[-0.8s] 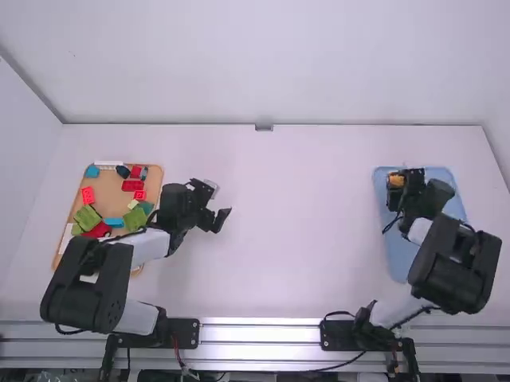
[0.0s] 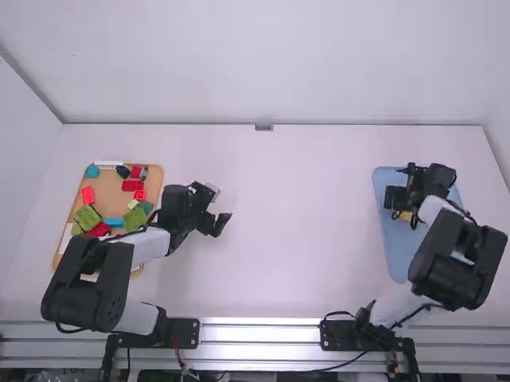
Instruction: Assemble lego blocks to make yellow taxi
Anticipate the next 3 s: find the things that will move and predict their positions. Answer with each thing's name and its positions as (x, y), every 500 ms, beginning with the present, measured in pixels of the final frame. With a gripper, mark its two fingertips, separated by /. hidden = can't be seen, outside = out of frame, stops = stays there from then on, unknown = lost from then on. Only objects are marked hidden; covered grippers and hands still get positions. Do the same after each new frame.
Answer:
robot's left gripper: (206, 200)/(230, 215) (210, 183)/(237, 203) (184, 197)/(212, 210) (163, 227)/(181, 228) (165, 224)/(172, 224) (163, 218)/(164, 218) (164, 218)/(164, 218)
robot's right gripper: (388, 197)/(420, 199) (346, 179)/(379, 169) (341, 171)/(372, 162) (354, 179)/(376, 178) (357, 213)/(365, 214) (357, 230)/(357, 230) (363, 221)/(363, 221)

